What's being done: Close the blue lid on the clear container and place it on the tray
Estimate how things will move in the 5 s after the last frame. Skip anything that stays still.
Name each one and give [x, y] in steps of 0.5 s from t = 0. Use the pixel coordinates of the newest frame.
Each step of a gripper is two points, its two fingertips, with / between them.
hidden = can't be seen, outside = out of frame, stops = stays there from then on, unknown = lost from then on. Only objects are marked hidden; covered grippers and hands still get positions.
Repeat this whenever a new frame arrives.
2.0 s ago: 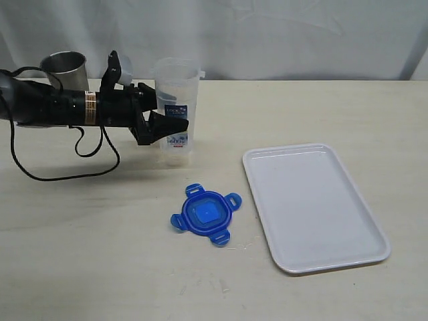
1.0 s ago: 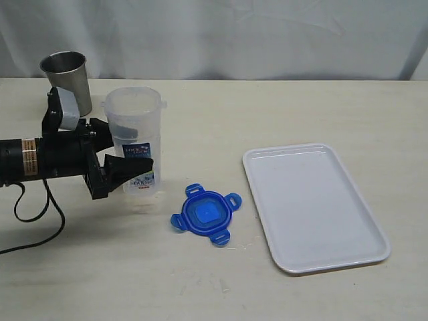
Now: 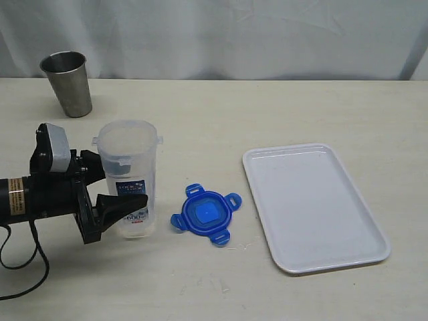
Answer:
clear plastic container: [130, 177] [130, 190] [129, 188] stops
robot's left gripper: [131, 167]/[146, 199] [132, 180]/[145, 213] [132, 180]/[146, 215] [131, 177]/[146, 211] [130, 177]/[146, 210] [131, 179]/[146, 212] [132, 180]/[146, 213] [127, 176]/[148, 221] stops

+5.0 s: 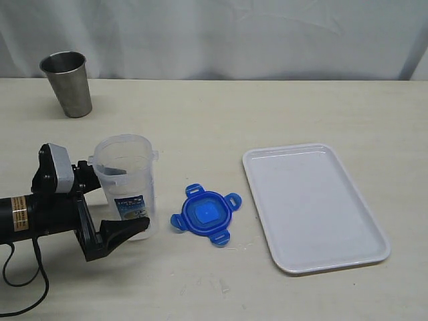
blue lid with four tabs: [206, 214] [206, 214] [206, 214] [206, 214] [206, 214] [206, 214] [206, 214] [205, 215] [201, 217] [204, 223] [208, 224]
robot's right gripper: outside outside [400, 109]/outside [229, 186]/[247, 180] [225, 191]/[245, 184] [218, 200]/[237, 191] [214, 203]/[233, 193] [221, 205]/[240, 195] [221, 211]/[236, 204] [224, 218]/[232, 214] [225, 213]/[227, 211]

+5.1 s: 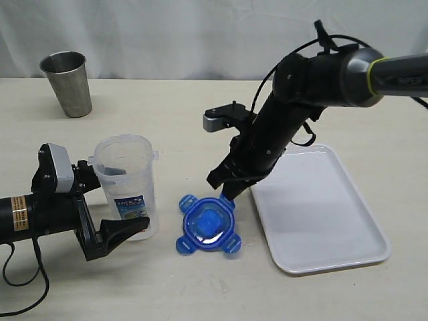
blue lid with four tabs: [209, 224] [213, 213] [213, 213] [213, 214] [207, 220] [200, 228] [201, 202] [208, 159] [180, 110] [135, 92] [126, 104]
robot's right gripper: [225, 198]/[226, 197] [222, 130]/[224, 129] [230, 192]/[244, 181] [219, 197]/[233, 182] [215, 211]/[230, 197] [210, 216]/[219, 209] [214, 213]/[216, 212] [219, 155]/[221, 153] [200, 87]/[202, 84] [143, 72]/[144, 67] [141, 80]/[142, 76]

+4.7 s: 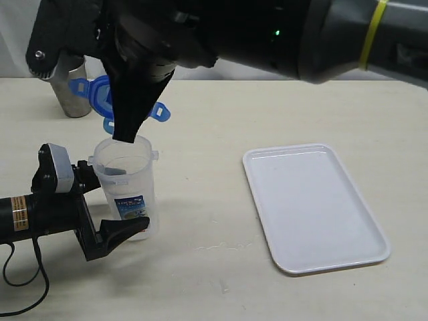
blue lid with four tabs: [120, 99] [129, 106] [132, 112] [129, 116] [122, 122] [116, 130] [112, 132] hidden hidden hidden hidden
robot's right gripper: [132, 79]/[133, 74] [141, 83]/[142, 79] [129, 100]/[129, 95] [127, 98]/[127, 93] [118, 113]/[118, 108] [125, 123]/[124, 118] [115, 128]/[115, 123] [120, 153]/[120, 148] [122, 166]/[121, 161] [122, 173]/[121, 168] [122, 188]/[120, 171]

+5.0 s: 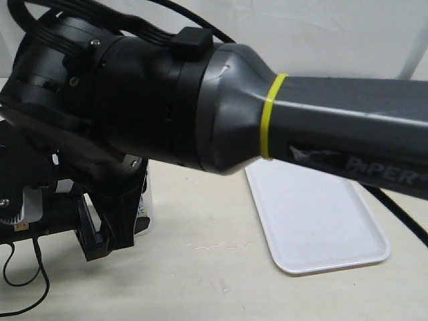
blue lid with four tabs: hidden hidden hidden [127, 141] [124, 144] [124, 147] [124, 150] stops
robot's left gripper: [127, 176]/[148, 221] [127, 176]/[148, 221] [126, 176]/[148, 221] [126, 175]/[147, 219] [126, 174]/[147, 219] [126, 174]/[147, 219] [126, 174]/[147, 219] [125, 173]/[147, 217] [110, 153]/[134, 198] [104, 148]/[119, 207] [111, 162]/[129, 210]
robot's right gripper: [122, 188]/[120, 171] [125, 207]/[121, 166] [130, 223]/[124, 181] [110, 225]/[107, 176] [128, 113]/[130, 110] [127, 148]/[129, 145] [125, 162]/[127, 159] [126, 167]/[127, 164] [125, 166]/[126, 163] stops

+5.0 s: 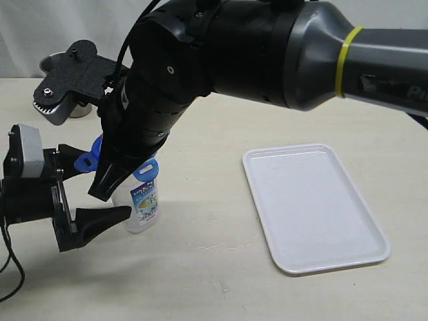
clear plastic container: [130, 185] [134, 185] [137, 184] [139, 183] [140, 183] [137, 182] [137, 182] [137, 183] [137, 183] [135, 183] [133, 181]
blue lid with four tabs: [123, 152] [128, 152] [132, 153] [135, 152] [138, 148] [135, 142] [136, 145] [140, 149] [143, 154] [141, 152] [138, 146]
robot's left gripper: [111, 162]/[129, 210] [137, 161]/[155, 206] [152, 163]/[170, 208] [155, 169]/[167, 201] [157, 172]/[168, 204] [155, 164]/[168, 196] [158, 166]/[170, 199] [156, 169]/[169, 202] [153, 165]/[164, 199] [152, 163]/[164, 196] [150, 160]/[164, 191]
robot's right gripper: [123, 165]/[124, 162] [121, 166]/[122, 163] [120, 167]/[122, 165] [119, 167]/[120, 165] [119, 165]/[130, 140] [139, 125]/[148, 95] [144, 152]/[146, 115] [142, 174]/[142, 144] [143, 181]/[142, 158] [148, 187]/[146, 165] [146, 189]/[144, 163]

